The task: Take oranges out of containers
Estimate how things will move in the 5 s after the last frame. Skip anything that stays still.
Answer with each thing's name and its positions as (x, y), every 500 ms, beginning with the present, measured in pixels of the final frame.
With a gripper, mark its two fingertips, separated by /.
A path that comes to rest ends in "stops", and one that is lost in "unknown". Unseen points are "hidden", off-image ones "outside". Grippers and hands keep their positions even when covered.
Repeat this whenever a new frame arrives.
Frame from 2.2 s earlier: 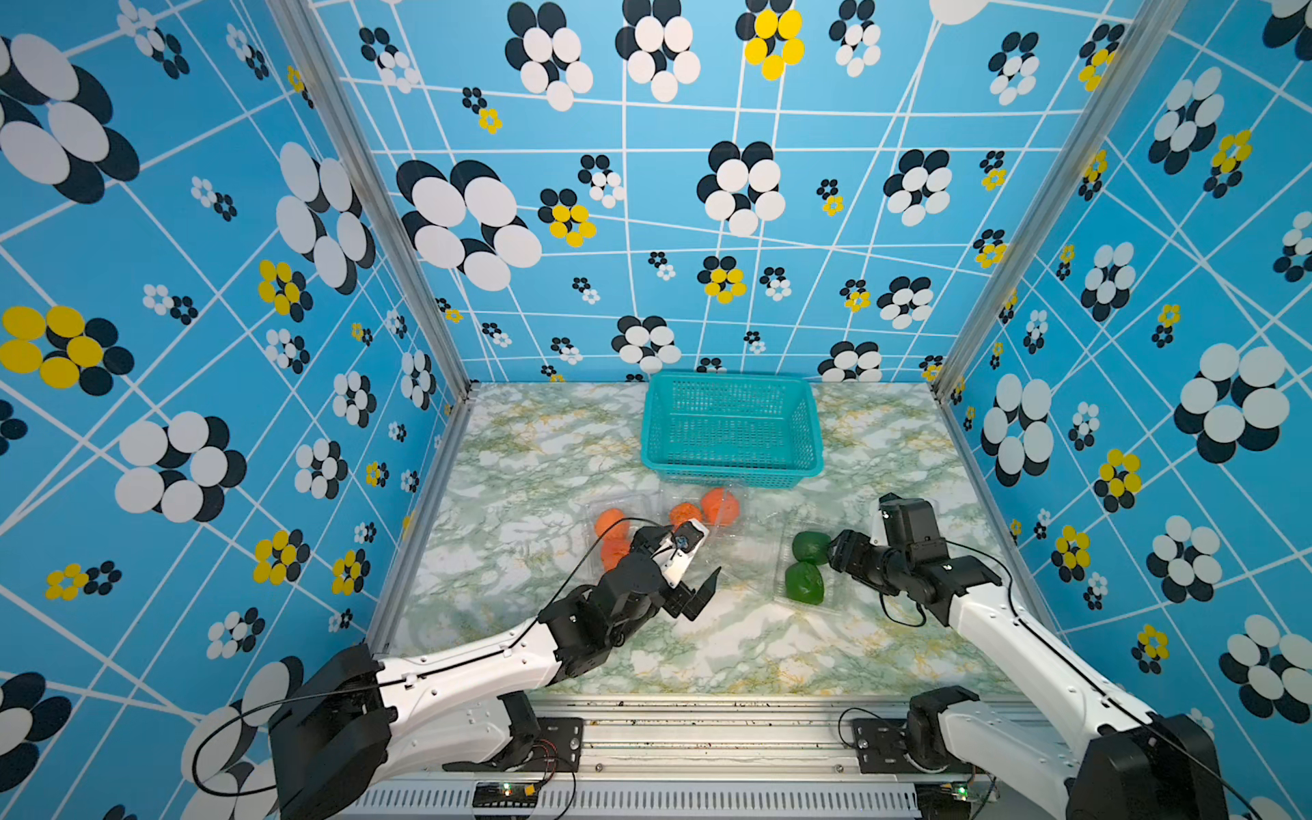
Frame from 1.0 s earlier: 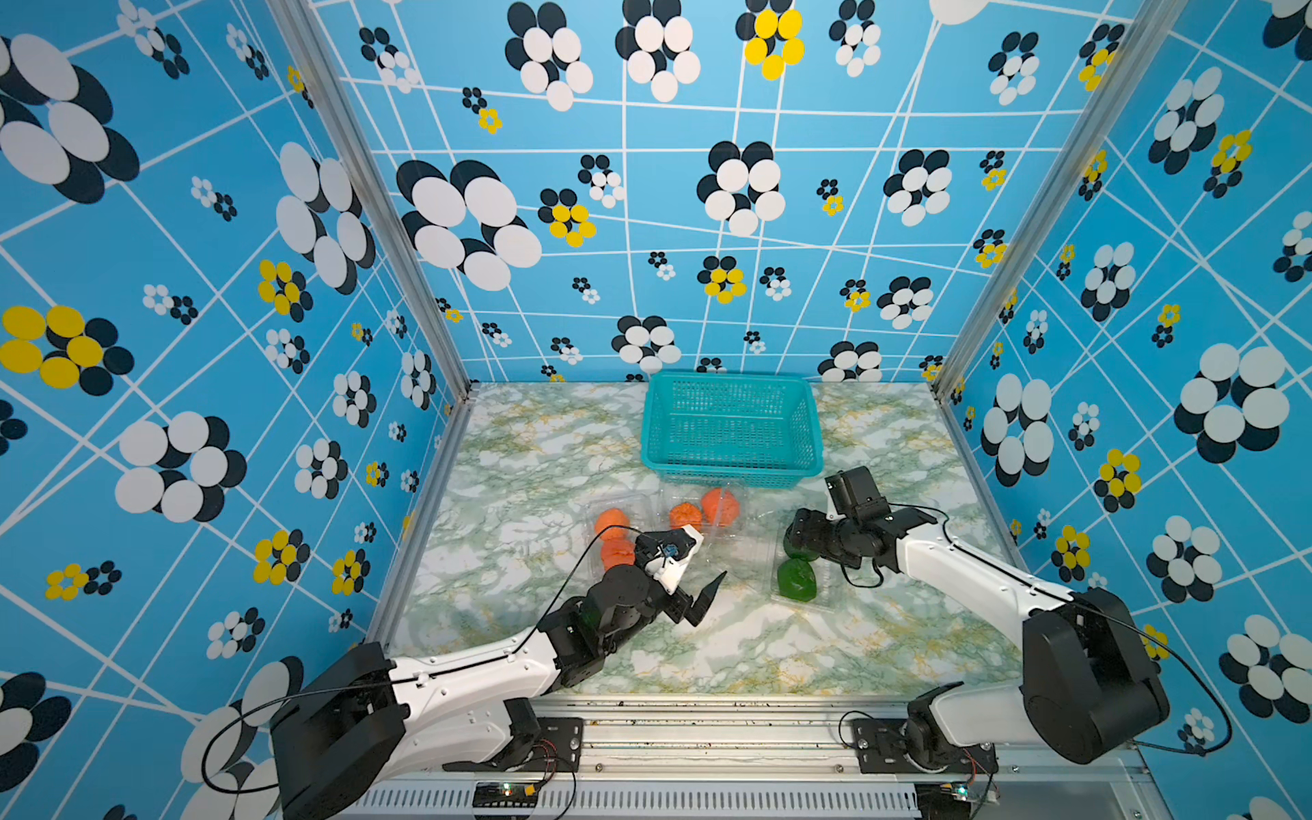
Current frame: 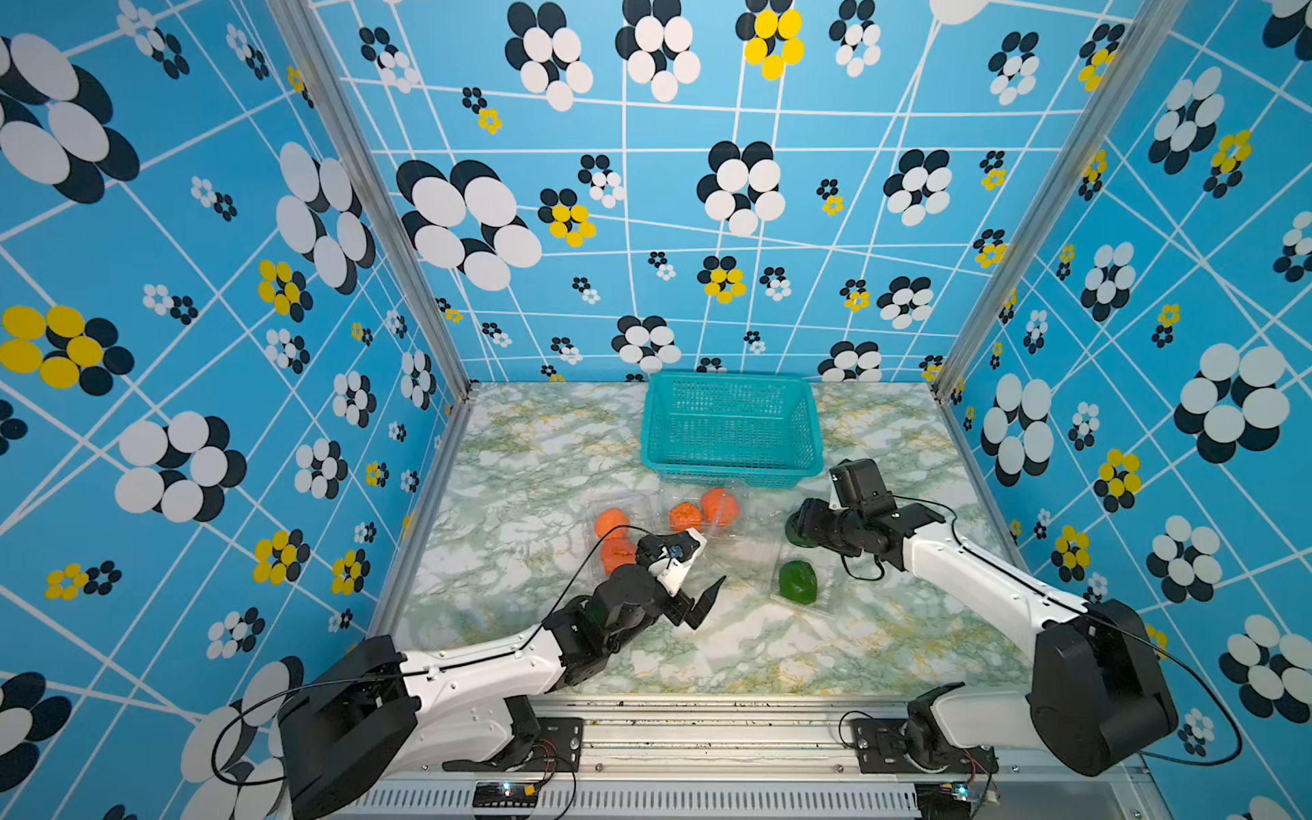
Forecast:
dark green fruit: (802, 527) (786, 453) (770, 426) (768, 444) (772, 452) (777, 450) stops
lighter green fruit: (797, 582) (797, 582) (797, 582) (797, 582) (799, 581) (800, 576) (800, 554) (790, 479) (736, 448) (686, 451) (688, 456)
robot's right gripper: (792, 522)/(819, 532) (773, 435)/(798, 445) (759, 416)/(790, 426) (777, 442)/(813, 450) (781, 569)/(816, 573) (786, 577)/(820, 583) (792, 560)/(818, 566) (775, 474)/(799, 481) (754, 407)/(790, 414) (784, 457)/(826, 463) (816, 528)/(862, 535)

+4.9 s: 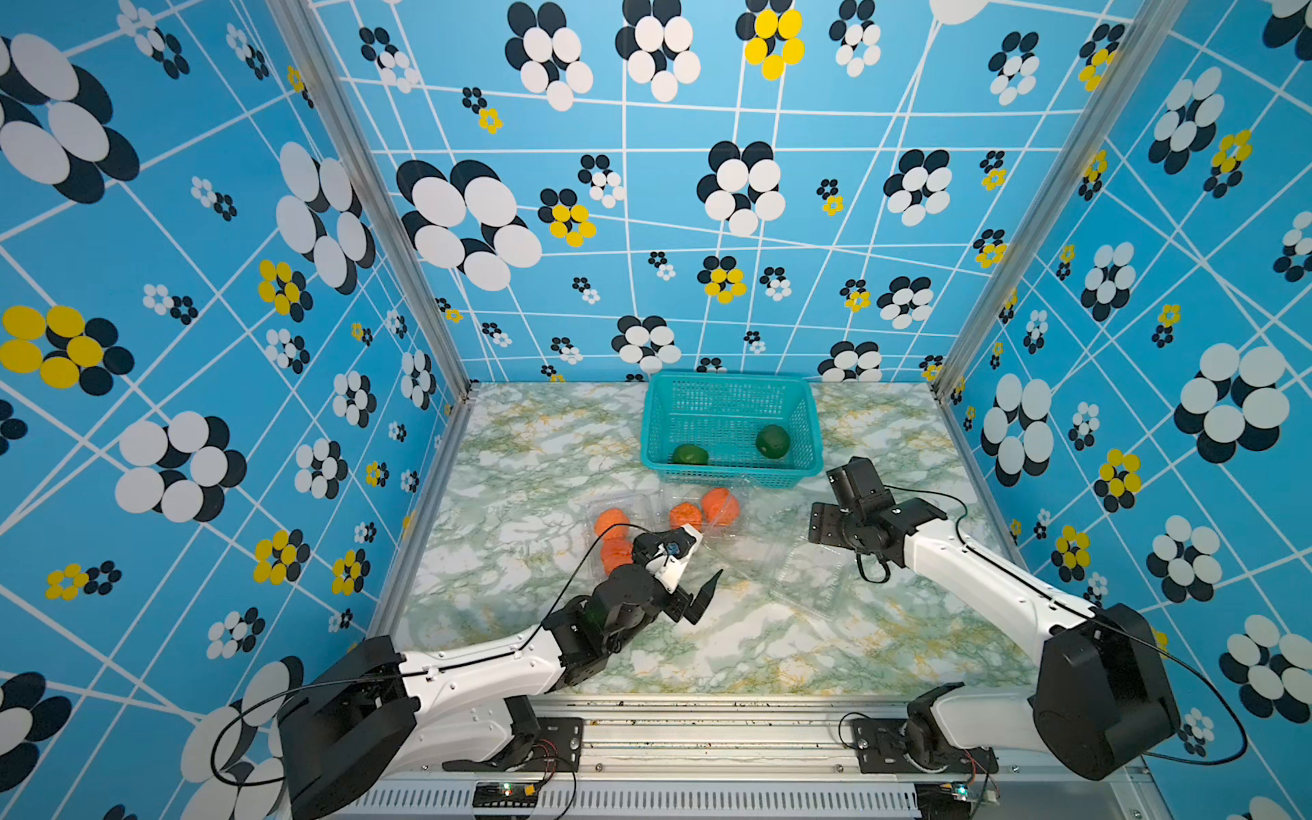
dark green fruit: (773, 441) (773, 441) (773, 441) (773, 441) (773, 441) (779, 424) (785, 422) stops
clear plastic clamshell container: (789, 545) (785, 545) (785, 544) (785, 543) (783, 538) (800, 521) (847, 521) (883, 521) stops
robot's left gripper: (676, 533)/(720, 571) (676, 534)/(720, 573) (676, 534)/(720, 573) (676, 535)/(720, 574) (677, 540)/(719, 578) (677, 540)/(719, 579) (676, 540)/(719, 578) (655, 501)/(705, 526) (648, 500)/(696, 517) (655, 502)/(702, 520) (666, 503)/(711, 523)
robot's right gripper: (816, 523)/(861, 531) (812, 531)/(850, 538) (820, 529)/(860, 537) (828, 544)/(867, 551) (831, 548)/(854, 548) (852, 542)/(852, 542) (904, 539)/(905, 539) (913, 517)/(947, 535) (907, 505)/(945, 526) (862, 527)/(895, 544) (863, 527)/(893, 543)

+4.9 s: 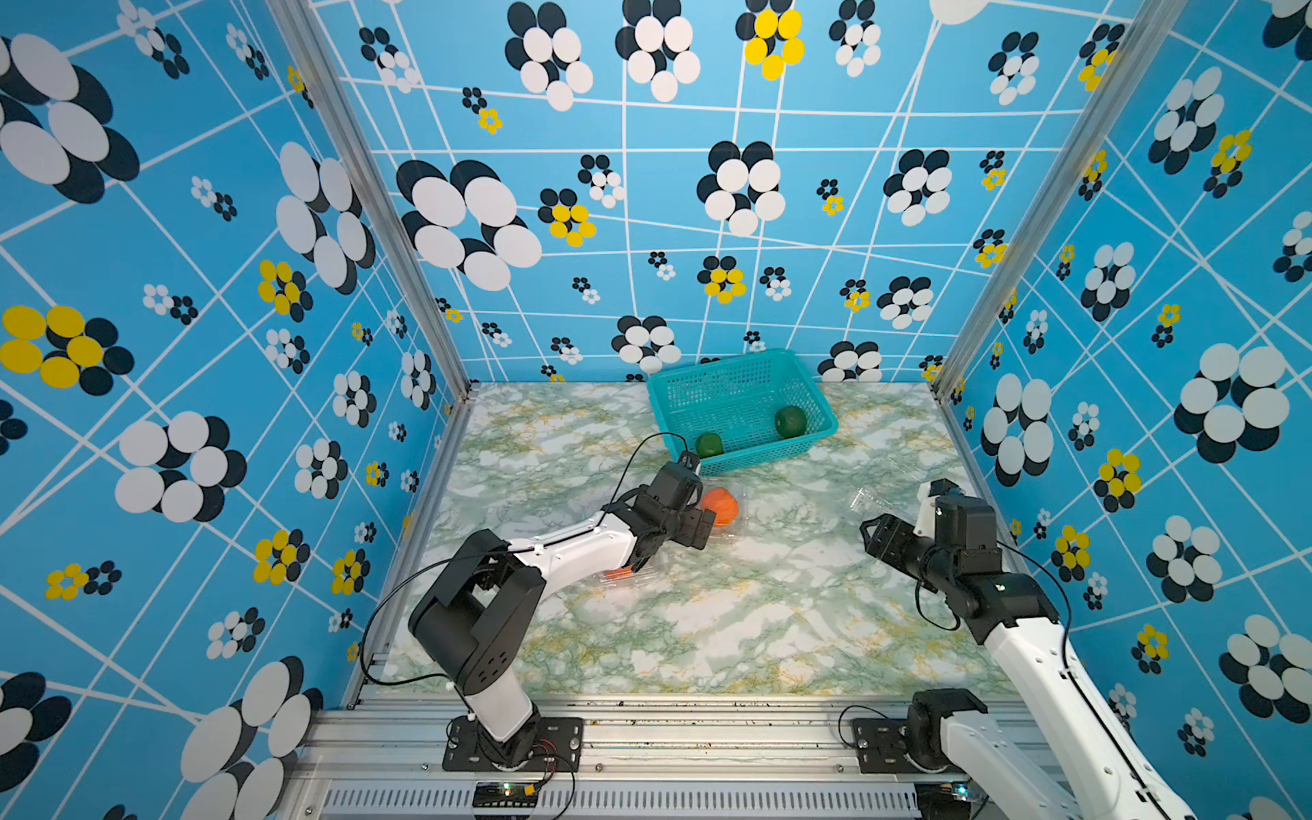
clear clamshell pack of two oranges: (701, 510) (737, 532) (769, 552) (769, 553) (769, 553) (769, 553) (771, 550) stops
robot's left gripper: (661, 502)/(706, 520) (701, 513)/(744, 542) (730, 532)/(771, 567) (717, 518)/(763, 553) (683, 543)/(729, 572) (674, 553)/(718, 580) (685, 522)/(730, 543) (681, 525)/(727, 543) (696, 548)/(739, 561) (714, 551)/(756, 563) (716, 548)/(759, 560)
robot's right gripper: (863, 526)/(894, 543) (861, 528)/(891, 544) (856, 531)/(886, 547) (804, 528)/(836, 535) (776, 509)/(810, 513) (779, 524)/(813, 527) (794, 550)/(828, 556) (798, 547)/(831, 553) (789, 532)/(822, 537) stops

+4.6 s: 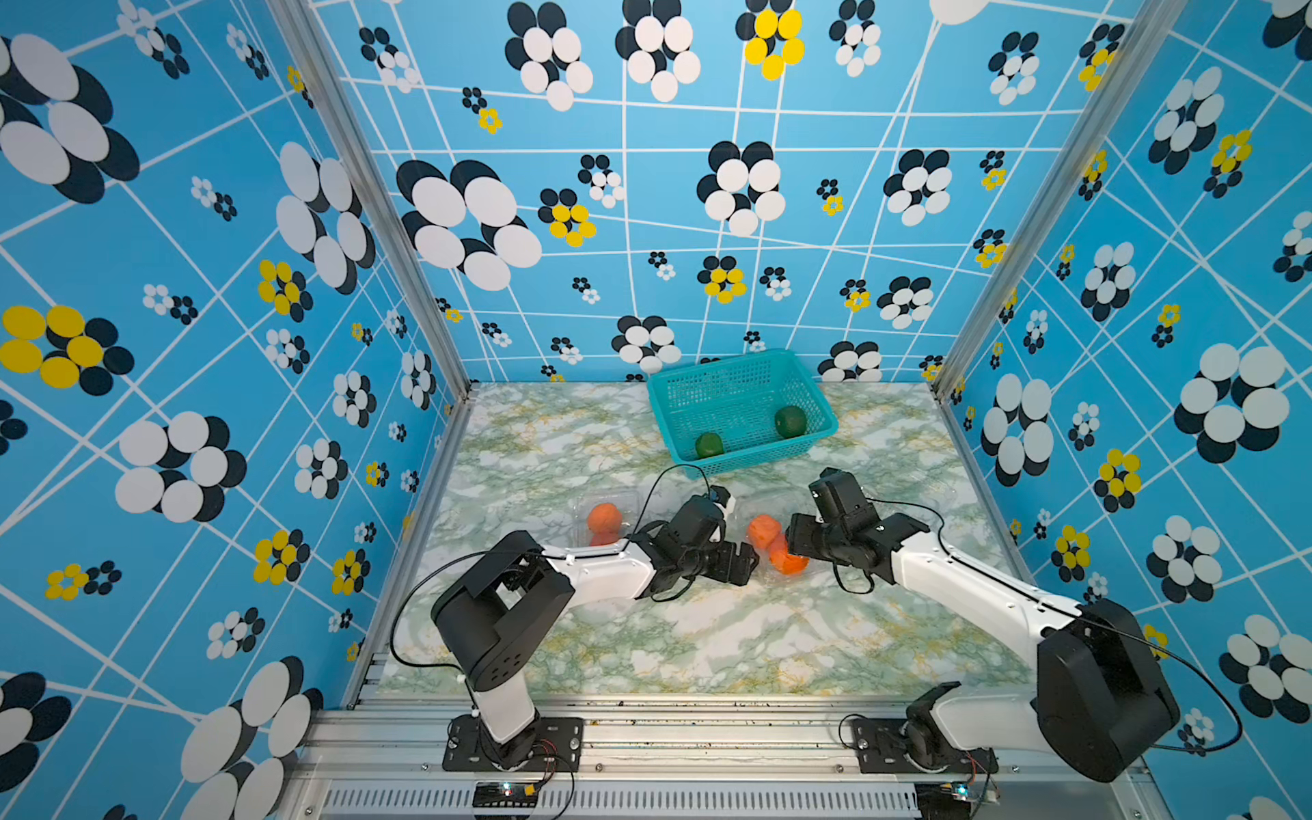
robot's left gripper: (716, 549)/(758, 561) (716, 548)/(758, 559) (708, 547)/(751, 559) (706, 549)/(749, 560) (711, 546)/(754, 556) (714, 544)/(756, 552) (736, 541)/(753, 543) (748, 540)/(749, 541) (729, 537)/(730, 537) stops
robot's right gripper: (786, 534)/(816, 540) (789, 537)/(819, 542) (788, 537)/(818, 542) (788, 537)/(818, 543) (787, 536)/(817, 542) (787, 535)/(817, 541) (787, 535)/(817, 541) (792, 541)/(823, 547) (776, 524)/(807, 526) (733, 517)/(765, 518) (732, 523)/(755, 521)

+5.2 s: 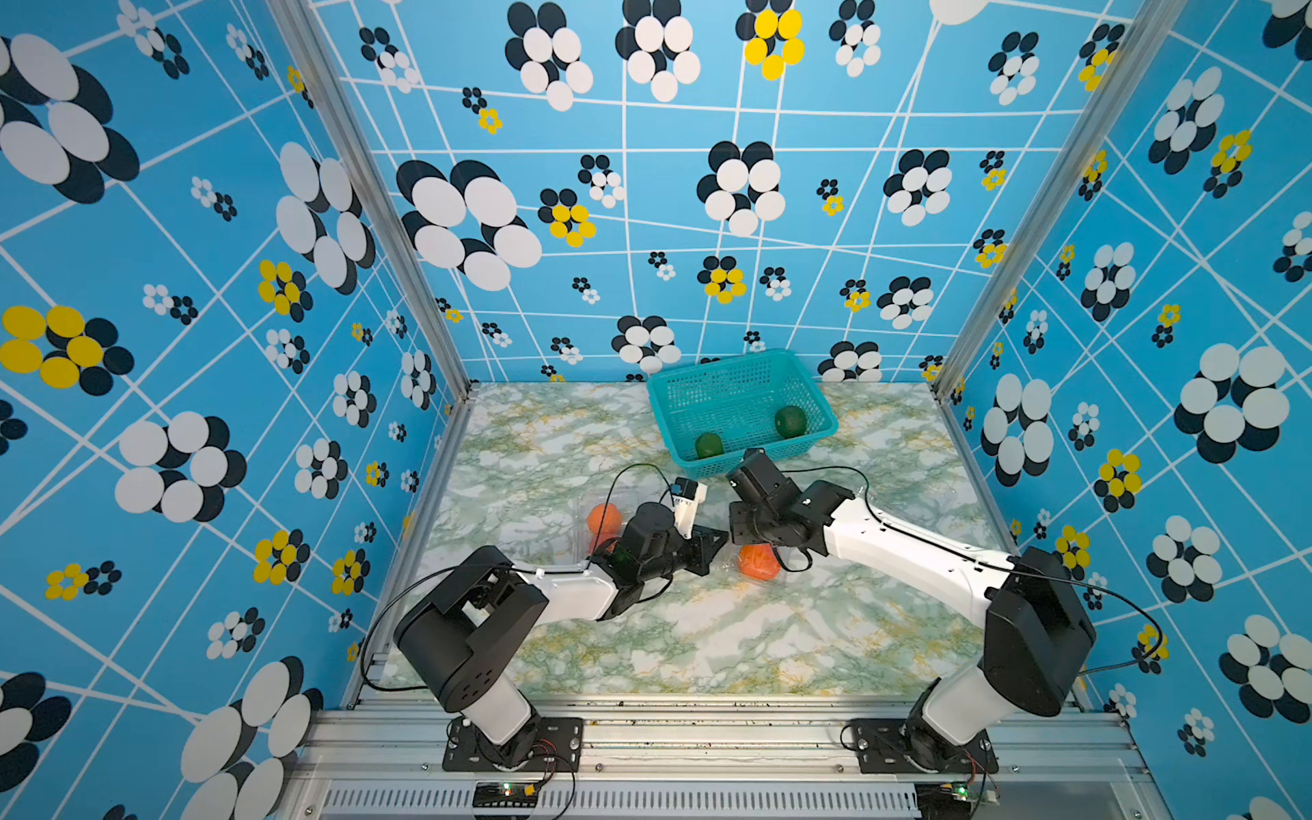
clear clamshell pack of two oranges: (754, 547) (753, 547) (752, 547) (749, 547) (747, 549) (756, 553) (774, 548) stops
robot's left gripper: (728, 536)/(729, 537) (729, 539)/(729, 539) (724, 539)/(725, 539) (721, 539)/(722, 539) (722, 536)/(723, 536) (720, 536)/(721, 537) (724, 534)/(725, 535) (702, 530)/(710, 533) (702, 540)/(721, 544) (722, 556)/(742, 561) (725, 558)/(749, 561)
robot's right gripper: (733, 522)/(756, 520) (732, 523)/(759, 522) (727, 524)/(754, 524) (722, 526)/(754, 526) (720, 523)/(744, 524) (726, 525)/(732, 525) (726, 527)/(731, 527) (744, 524)/(774, 520) (771, 536)/(805, 531) (782, 537)/(816, 535) (772, 532)/(806, 531)

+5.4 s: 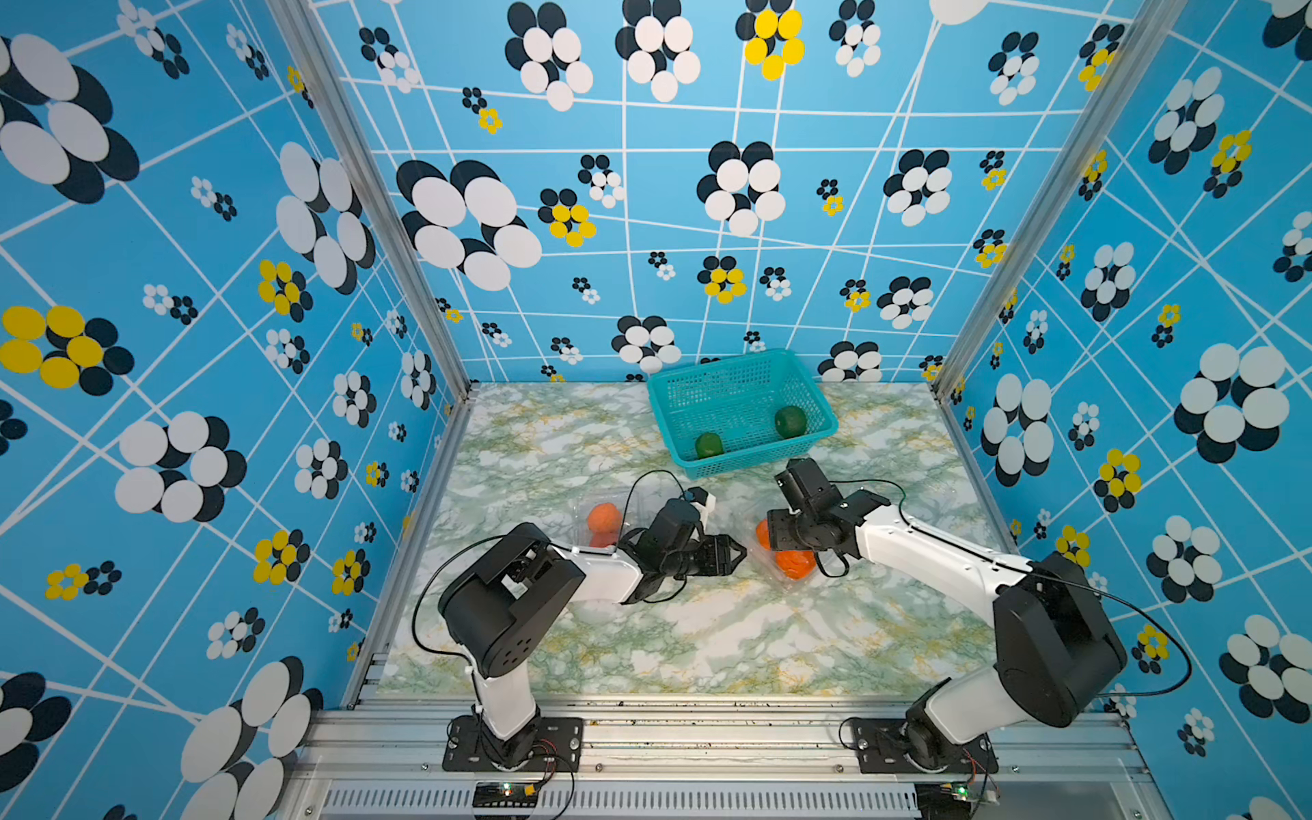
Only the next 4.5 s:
robot's right gripper: (771, 532)/(804, 530) (769, 531)/(801, 529) (769, 530)/(801, 529) (786, 528)/(825, 531) (805, 524)/(847, 528) (791, 530)/(830, 534) (787, 532)/(824, 537) stops

